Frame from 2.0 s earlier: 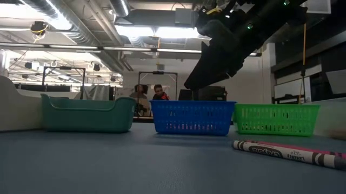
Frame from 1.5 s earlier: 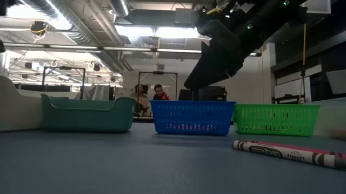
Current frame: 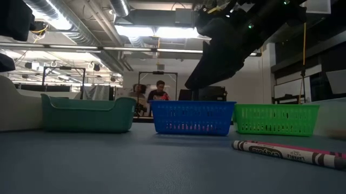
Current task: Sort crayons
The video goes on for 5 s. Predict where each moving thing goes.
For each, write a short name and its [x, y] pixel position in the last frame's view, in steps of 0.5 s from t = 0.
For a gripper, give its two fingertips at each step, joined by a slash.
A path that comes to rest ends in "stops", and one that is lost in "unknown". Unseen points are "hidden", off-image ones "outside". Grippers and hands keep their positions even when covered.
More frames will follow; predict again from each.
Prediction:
orange crayon: hidden hidden [93, 109] [203, 35] hidden hidden hidden hidden hidden hidden hidden
robot's left gripper: outside outside [101, 115]/[101, 114] [237, 9]/[238, 8] outside outside outside outside outside [234, 19]/[239, 12] [233, 22]/[238, 15]
robot's right gripper: [184, 83]/[189, 86] [219, 55]/[216, 62] [267, 21]/[256, 31] [267, 4]/[256, 21] outside outside outside outside [293, 31]/[292, 33] [340, 68]/[339, 69] outside

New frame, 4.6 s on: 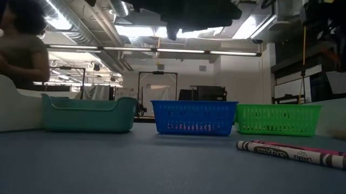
red crayon: [302, 149] [302, 149] [302, 149] [302, 149] [302, 149] [302, 149] [305, 148] [309, 147] [305, 146] [298, 130] [234, 89]
robot's left gripper: [233, 21]/[238, 15] [233, 22]/[238, 16] [233, 22]/[238, 15] [234, 19]/[239, 11] [228, 8]/outside outside [220, 5]/outside [220, 7]/outside [219, 7]/outside [220, 8]/outside [218, 6]/outside
robot's right gripper: [344, 69]/[343, 70] outside [344, 66]/[336, 69] [295, 38]/[288, 55] [281, 92]/[273, 106] [276, 109]/[268, 117] [278, 143]/[270, 143] [278, 146]/[271, 143] [275, 146]/[274, 145] [270, 136]/[269, 136] [205, 78]/[205, 78]

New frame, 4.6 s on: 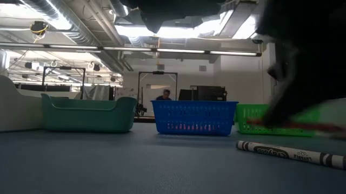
red crayon: [296, 126] [218, 80] [196, 84] hidden hidden hidden hidden hidden hidden hidden hidden
gray crayon with white wrapper: [296, 154] [296, 154] [296, 154] [296, 154] [296, 154] [296, 154] [296, 154] [296, 154] [295, 154] [291, 154] [286, 153]
robot's left gripper: [220, 8]/outside [217, 3]/outside outside outside [216, 2]/outside [233, 14]/[236, 2] [242, 16]/[243, 6] [308, 15]/[313, 1] [282, 127]/[284, 125] [253, 160]/[252, 163] [250, 162]/[250, 162]
robot's right gripper: [259, 121]/[258, 121] [196, 74]/[196, 75] [180, 79]/[180, 79] [179, 83]/[179, 82] [179, 77]/[180, 78] [213, 9]/[210, 18] outside outside/[271, 3] outside/[273, 5] stops

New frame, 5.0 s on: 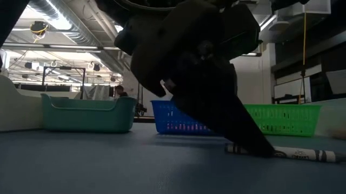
gray crayon with white wrapper: [286, 153] [276, 71] hidden hidden [100, 86] hidden hidden hidden hidden hidden hidden
robot's left gripper: [250, 162]/[250, 162] [252, 72]/[252, 71] [171, 5]/[171, 4] [111, 45]/[111, 45] [90, 82]/[90, 82] [97, 86]/[98, 87] [104, 86]/[105, 87] [107, 86]/[108, 87] [110, 86]/[111, 86] stops
robot's right gripper: outside/[274, 5] outside/[272, 5] [259, 5]/[256, 8] [232, 35]/[233, 34] [207, 51]/[207, 51] [192, 80]/[192, 78] [189, 103]/[187, 102] [188, 123]/[186, 121] [190, 124]/[189, 123] [191, 116]/[190, 115] [198, 121]/[202, 121]

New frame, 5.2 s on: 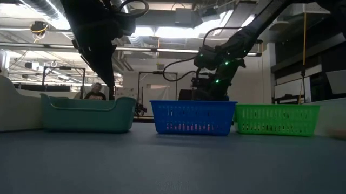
robot's left gripper: [110, 86]/[112, 86] [111, 85]/[112, 86] [112, 85]/[114, 86] [112, 85]/[114, 86] [112, 85]/[114, 85] [126, 81]/[128, 80] [164, 60]/[169, 57] [159, 19]/[163, 13] outside outside outside
robot's right gripper: [199, 118]/[204, 117] [216, 111]/[222, 111] [219, 121]/[225, 121] [222, 126]/[228, 126] [221, 124]/[221, 124] [198, 112]/[198, 112] [175, 72]/[175, 73] [168, 46]/[168, 46] outside/[165, 1] outside outside

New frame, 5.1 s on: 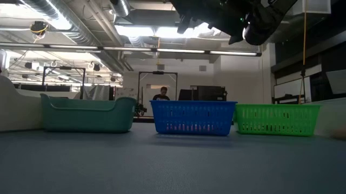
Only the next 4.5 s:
yellow crayon: hidden hidden hidden [152, 7] [111, 29] [45, 52] hidden hidden hidden hidden
robot's left gripper: outside outside outside outside [136, 16]/[136, 15] [51, 54]/[52, 54] [43, 55]/[44, 54] [43, 55]/[45, 55] [54, 55]/[57, 55] [73, 54]/[76, 53]
robot's right gripper: outside outside outside [154, 7]/[153, 18] [160, 66]/[162, 72] [168, 84]/[171, 88] stops

